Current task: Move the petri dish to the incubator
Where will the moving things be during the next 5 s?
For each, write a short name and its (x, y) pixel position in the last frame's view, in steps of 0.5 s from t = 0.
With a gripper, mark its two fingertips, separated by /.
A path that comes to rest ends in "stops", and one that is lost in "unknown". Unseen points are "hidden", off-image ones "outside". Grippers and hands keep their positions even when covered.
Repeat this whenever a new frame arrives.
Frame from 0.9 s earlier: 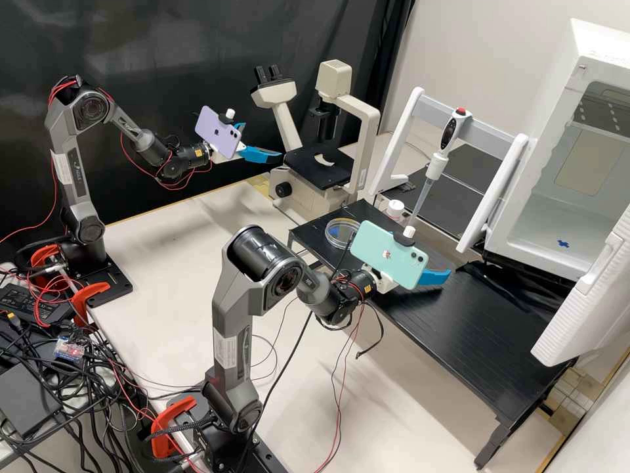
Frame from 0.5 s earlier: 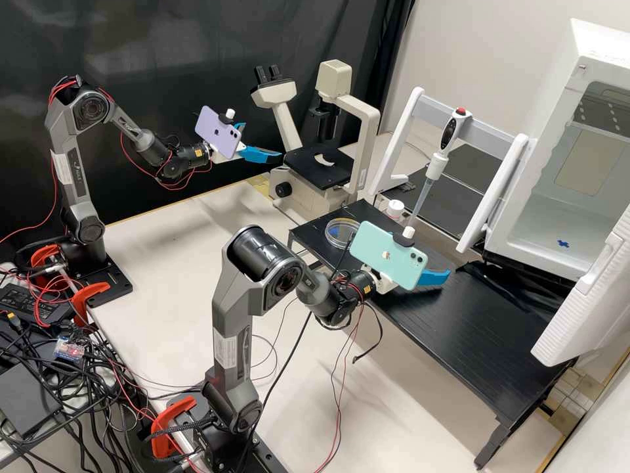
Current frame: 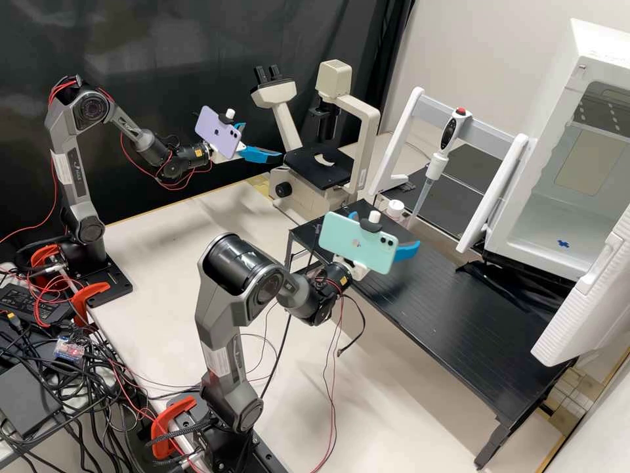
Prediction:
clear petri dish: hidden hidden hidden (343, 233) (343, 233) hidden hidden hidden (412, 253) (466, 257) (529, 260)
robot's right gripper: (415, 248)/(357, 219) (387, 237)/(326, 217) (381, 241)/(321, 223) (369, 242)/(329, 229) (367, 239)/(327, 227) (366, 236)/(326, 225) (367, 236)/(327, 224) (374, 240)/(334, 227) (423, 261)/(384, 241) (487, 280)/(447, 251) (549, 277)/(508, 244)

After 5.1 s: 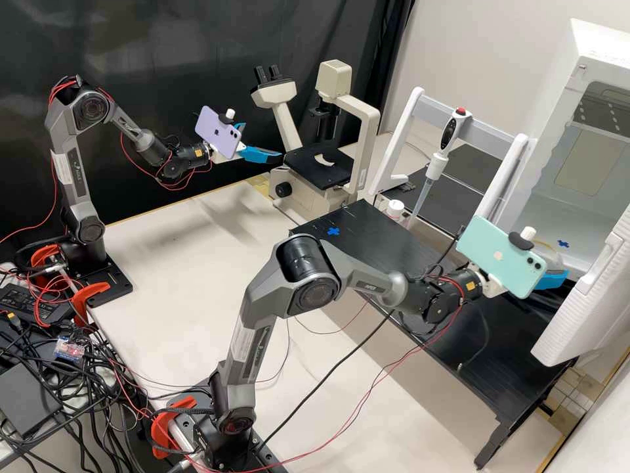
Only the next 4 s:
clear petri dish: (542, 260) (568, 245) (572, 241) (568, 239) stops
robot's right gripper: (564, 275)/(522, 242) (591, 257)/(551, 224) (605, 254)/(566, 222) (595, 252)/(557, 221) (601, 258)/(544, 213) (598, 268)/(541, 224) (595, 269)/(538, 224) (594, 283)/(536, 227) (520, 252)/(455, 203)

